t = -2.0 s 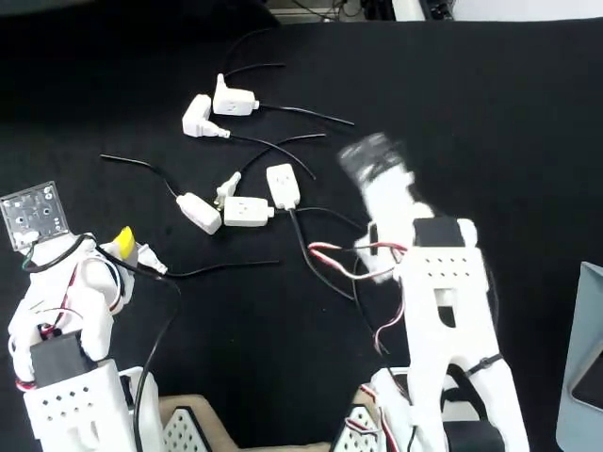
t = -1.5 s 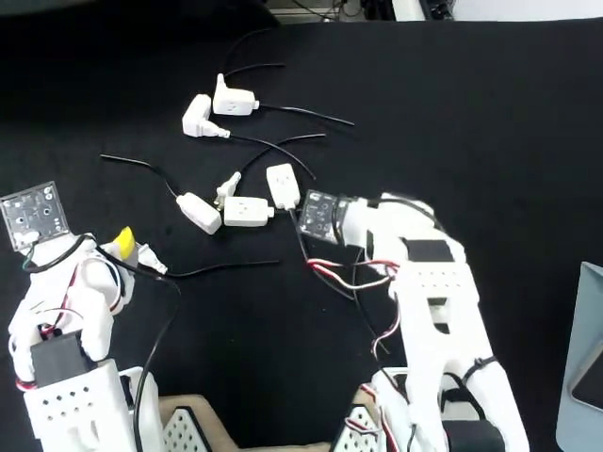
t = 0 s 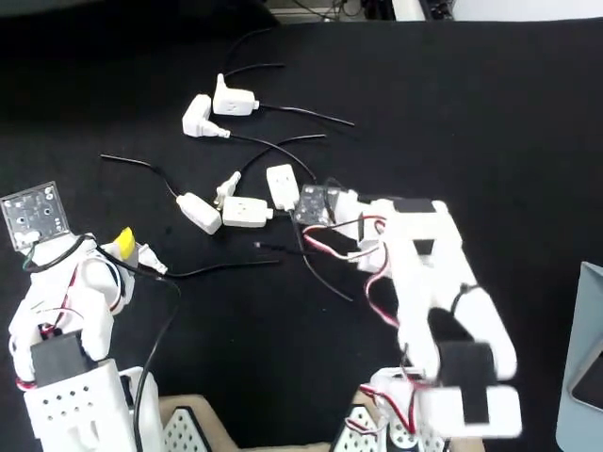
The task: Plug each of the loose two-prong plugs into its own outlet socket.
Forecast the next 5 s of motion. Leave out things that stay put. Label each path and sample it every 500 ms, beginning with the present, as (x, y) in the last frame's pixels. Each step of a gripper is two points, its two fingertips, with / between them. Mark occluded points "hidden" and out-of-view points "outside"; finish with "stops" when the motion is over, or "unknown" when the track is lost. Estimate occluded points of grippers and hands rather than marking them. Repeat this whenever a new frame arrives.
white two-prong plug with black cord: hidden hidden hidden hidden hidden (320, 256) (313, 249) (303, 241) (285, 240) (254, 262) (247, 273)
white outlet socket with black cord: (283, 186) (283, 186) (283, 186) (283, 186) (283, 185) (284, 181) (288, 183) (292, 186) stops
left gripper: (128, 227)/(83, 237) (128, 227)/(83, 237) (128, 227)/(83, 237) (128, 227)/(83, 237) (130, 227)/(85, 237) (136, 229)/(89, 236) (161, 227)/(112, 231) (191, 226)/(141, 225) (218, 221)/(166, 216) (235, 223)/(183, 215) (241, 231)/(188, 219)
right gripper: (367, 252)/(370, 242) (343, 262)/(348, 253) (327, 268)/(334, 260) (327, 269)/(334, 261) (326, 268)/(333, 259) (325, 264)/(333, 256) (314, 257)/(323, 248) (300, 248)/(312, 240) (279, 246)/(292, 237) (245, 264)/(258, 253) (238, 276)/(251, 265)

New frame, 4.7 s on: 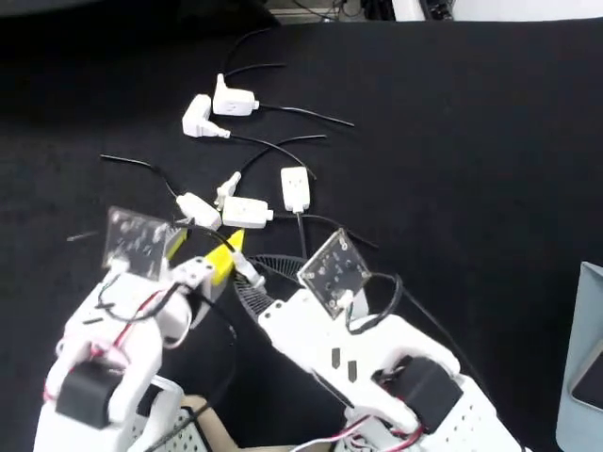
white two-prong plug with black cord: (248, 270) (247, 274) (251, 271) (255, 267) (298, 249) (315, 242) stops
white outlet socket with black cord: (199, 213) (199, 213) (199, 213) (199, 213) (199, 213) (199, 213) (199, 213) (179, 240) (180, 239) (182, 237) (190, 232)
left gripper: (243, 229)/(191, 219) (239, 233)/(186, 218) (244, 240)/(191, 223) (249, 247)/(196, 227) (216, 224)/(168, 214) (209, 200)/(164, 194) (211, 199)/(172, 187) (175, 211)/(156, 206) (170, 232)/(141, 211) (162, 252)/(146, 220) (181, 251)/(172, 218)
right gripper: (236, 269)/(250, 257) (239, 281)/(253, 270) (244, 279)/(258, 269) (249, 278)/(263, 267) (286, 252)/(301, 247) (301, 242)/(317, 239) stops

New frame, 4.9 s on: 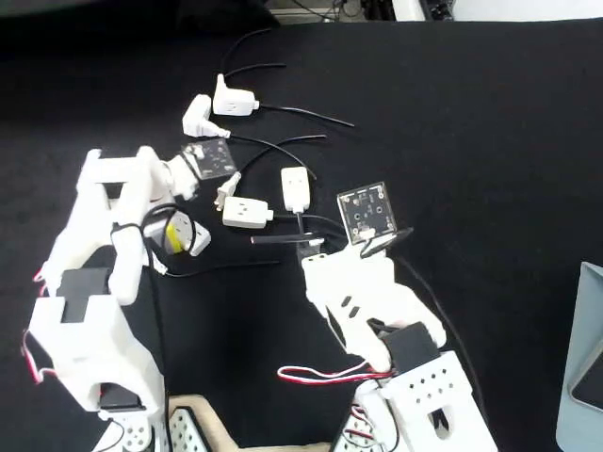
white two-prong plug with black cord: (315, 242) (316, 246) (316, 246) (316, 246) (316, 246) (316, 246) (316, 246) (298, 247) (256, 243) (228, 232) (219, 227)
white outlet socket with black cord: (187, 234) (201, 226) (217, 248) (218, 247) (220, 246) (221, 246) (218, 250) (215, 253) stops
white two-prong plug with black cord: (148, 257) (148, 257) (148, 257) (148, 257) (148, 257) (148, 260) (147, 275) (148, 285) stops
left gripper: (177, 252)/(168, 218) (197, 247)/(191, 217) (219, 269)/(210, 235) (219, 269)/(210, 237) (219, 268)/(209, 238) (219, 267)/(209, 240) (222, 265)/(205, 241) (203, 254)/(184, 240) (169, 244)/(150, 241) (152, 247)/(132, 248) (140, 245)/(122, 248)
right gripper: (301, 242)/(317, 239) (301, 246)/(318, 243) (301, 246)/(318, 243) (301, 246)/(318, 243) (301, 246)/(318, 243) (301, 246)/(318, 243) (301, 246)/(318, 243) (284, 248)/(299, 243) (245, 247)/(259, 239) (218, 238)/(231, 229) (212, 234)/(225, 224)

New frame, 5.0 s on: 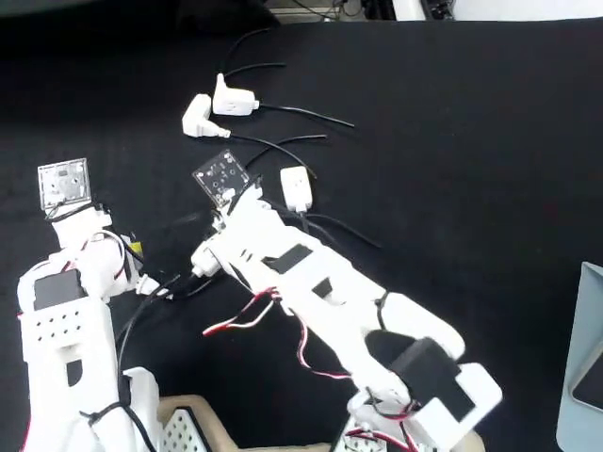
white two-prong plug with black cord: (219, 227) (221, 228) (219, 227) (218, 229) (218, 234) (221, 236) (224, 238) (226, 238) stops
left gripper: (140, 245)/(122, 248) (140, 245)/(122, 248) (140, 245)/(122, 248) (161, 235)/(134, 238) (196, 219)/(153, 221) (206, 213)/(157, 215) (199, 213)/(149, 215) (185, 210)/(135, 216) (166, 206)/(118, 216) (147, 202)/(100, 216) (147, 202)/(100, 216)
right gripper: (212, 234)/(225, 224) (214, 235)/(227, 226) (213, 235)/(226, 226) (211, 238)/(225, 229) (210, 242)/(224, 233) (212, 244)/(225, 235) (215, 245)/(228, 236) (217, 246)/(230, 236) (220, 246)/(233, 236) (222, 246)/(236, 236) (225, 246)/(238, 236)

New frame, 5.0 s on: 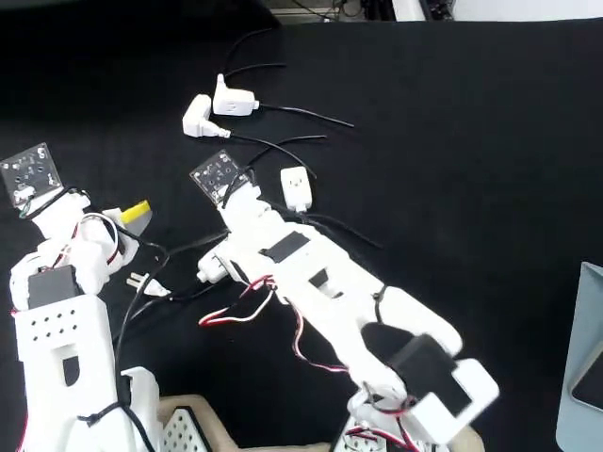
white two-prong plug with black cord: (230, 238) (229, 238) (219, 186) hidden (213, 130) (213, 130) (212, 130) hidden hidden hidden (214, 138)
white outlet socket with black cord: (220, 261) (220, 261) (205, 200) (202, 161) (204, 150) (204, 149) (204, 149) (200, 150) (196, 154) (201, 154) (205, 153)
left gripper: (147, 202)/(100, 216) (147, 202)/(100, 216) (136, 202)/(90, 218) (130, 202)/(85, 218) stops
right gripper: (225, 246)/(238, 236) (224, 246)/(237, 236) (211, 193)/(225, 184) (205, 150)/(219, 143) (207, 137)/(221, 131) (208, 138)/(223, 135) (207, 140)/(224, 138) (203, 145)/(223, 138) (196, 150)/(223, 136) (202, 155)/(232, 139) (226, 197)/(253, 178)

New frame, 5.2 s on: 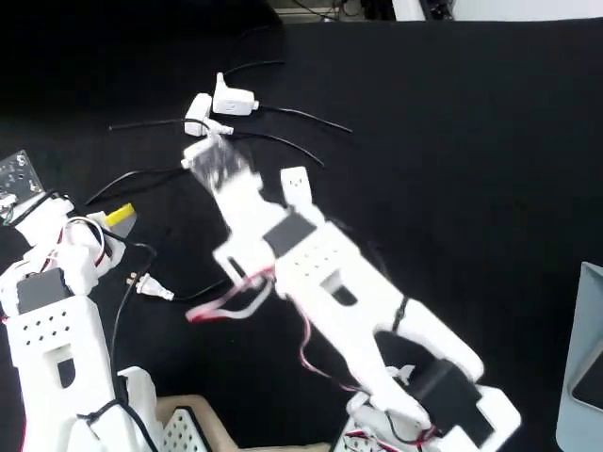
white outlet socket with black cord: (296, 189) (296, 189) (296, 189) (296, 189) (296, 189) (296, 189) (297, 185) (297, 181) (297, 173) (295, 157) (293, 145)
white two-prong plug with black cord: hidden hidden hidden hidden hidden (344, 215) (351, 216) (358, 217) (363, 218) stops
left gripper: (131, 204)/(86, 219) (133, 207)/(87, 222) (133, 208)/(88, 222) (139, 210)/(93, 222) (175, 220)/(128, 220) (218, 233)/(177, 215) (236, 228)/(205, 204) (254, 223)/(233, 194) (260, 231)/(246, 200) (249, 256)/(238, 230) (239, 277)/(232, 254)
right gripper: (239, 224)/(265, 202) (251, 249)/(276, 228) (256, 253)/(276, 235) (263, 249)/(273, 239) (276, 232)/(288, 224) (336, 223)/(350, 220) (343, 223)/(357, 221) (349, 223)/(364, 222) stops

